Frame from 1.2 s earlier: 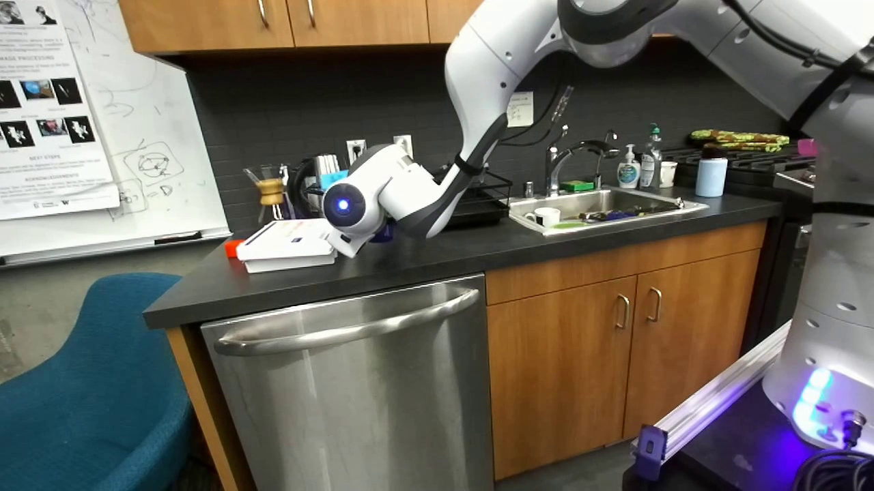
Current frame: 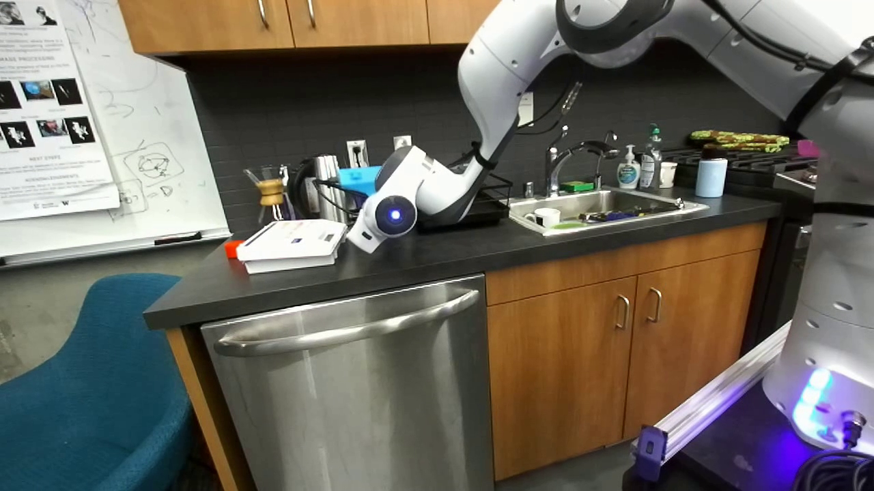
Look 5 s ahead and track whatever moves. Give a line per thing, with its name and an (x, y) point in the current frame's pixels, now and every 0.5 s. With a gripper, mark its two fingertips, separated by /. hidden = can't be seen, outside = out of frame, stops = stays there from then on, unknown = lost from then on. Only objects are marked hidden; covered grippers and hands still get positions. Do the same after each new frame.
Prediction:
gripper: (358, 213)/(385, 210) (367, 218)/(392, 214) (373, 217)/(398, 216) (372, 215)/(397, 215) (368, 215)/(397, 214) (366, 214)/(397, 213) (368, 219)/(400, 218) (366, 217)/(398, 217) (365, 217)/(397, 218) (369, 210)/(401, 212) (372, 208)/(404, 211)

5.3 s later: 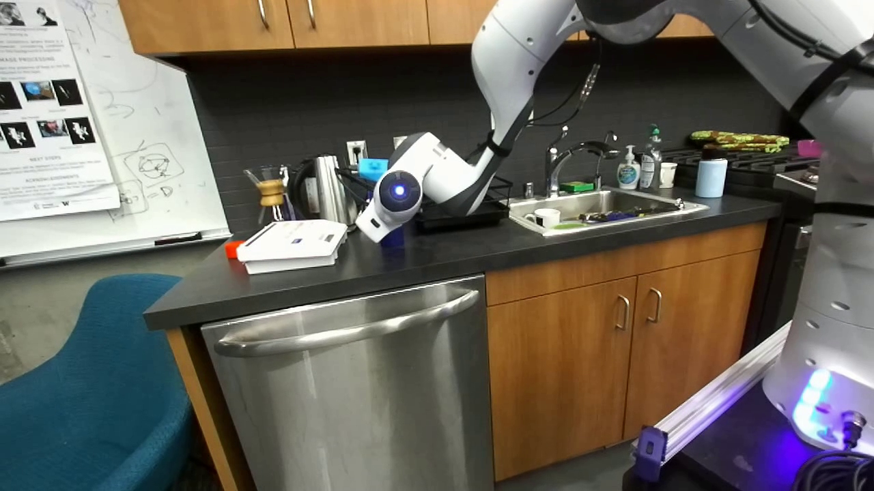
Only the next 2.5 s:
gripper: (374, 213)/(407, 215) (377, 215)/(411, 215) (380, 217)/(415, 216) (375, 227)/(412, 224) (392, 216)/(430, 210) (415, 162)/(456, 161)

